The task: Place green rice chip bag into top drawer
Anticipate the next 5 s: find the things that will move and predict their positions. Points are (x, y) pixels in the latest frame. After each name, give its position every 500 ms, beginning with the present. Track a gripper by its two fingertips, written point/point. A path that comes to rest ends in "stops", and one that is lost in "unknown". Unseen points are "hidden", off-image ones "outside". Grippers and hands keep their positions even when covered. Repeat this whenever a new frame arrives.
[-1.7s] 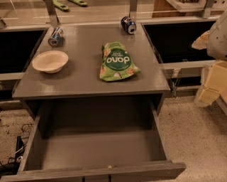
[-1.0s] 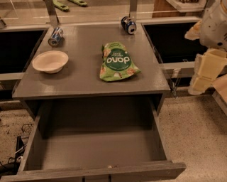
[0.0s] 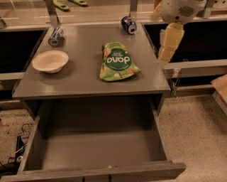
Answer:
robot gripper with yellow fingers: (151, 19)/(162, 63) (142, 19)/(154, 61) (134, 19)/(146, 58) (126, 21)/(138, 58) (119, 27)/(131, 61) (115, 32)/(126, 64) (117, 38)/(126, 70) (118, 44)/(126, 76) (118, 48)/(125, 79) (117, 47)/(124, 78) (117, 45)/(123, 76)

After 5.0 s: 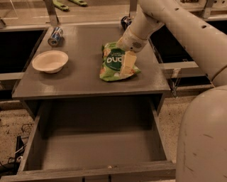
green rice chip bag: (118, 62) (118, 62) (118, 61) (117, 61) (117, 60) (118, 58) (118, 56) (118, 53) (117, 48) (120, 45) (125, 48)
robot gripper with yellow fingers: (117, 45)/(123, 76) (117, 47)/(122, 78) (117, 49)/(121, 80) (116, 52)/(117, 74) (116, 52)/(117, 70) (116, 49)/(117, 66) (116, 46)/(117, 63) (117, 42)/(118, 59) (116, 34)/(118, 53) (119, 28)/(124, 51) (125, 31)/(129, 55)

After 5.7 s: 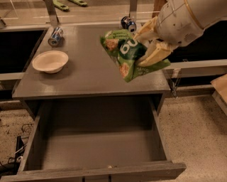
green rice chip bag: (131, 55) (131, 72) (131, 90) (129, 104) (128, 107) (129, 117) (129, 123) (125, 125) (122, 128) (121, 130) (121, 132)
robot gripper with yellow fingers: (134, 38)/(137, 64) (134, 57)/(138, 82) (134, 75)/(139, 99) (131, 90)/(137, 113) (130, 94)/(136, 117) (131, 105)/(135, 127) (131, 112)/(134, 133) (125, 113)/(127, 132) (121, 116)/(124, 134) (120, 119)/(122, 136) (120, 121)/(121, 138)

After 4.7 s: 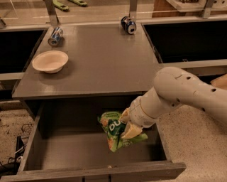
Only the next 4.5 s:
green rice chip bag: (121, 131) (121, 132) (121, 132) (122, 132) (121, 132) (120, 133) (118, 134) (117, 135) stops
robot gripper with yellow fingers: (120, 120)/(122, 137) (119, 121)/(121, 138) (119, 121)/(120, 138) (119, 121)/(119, 138) (118, 121)/(118, 138) (117, 122)/(117, 139) (116, 123)/(115, 139) (114, 124)/(114, 140) stops

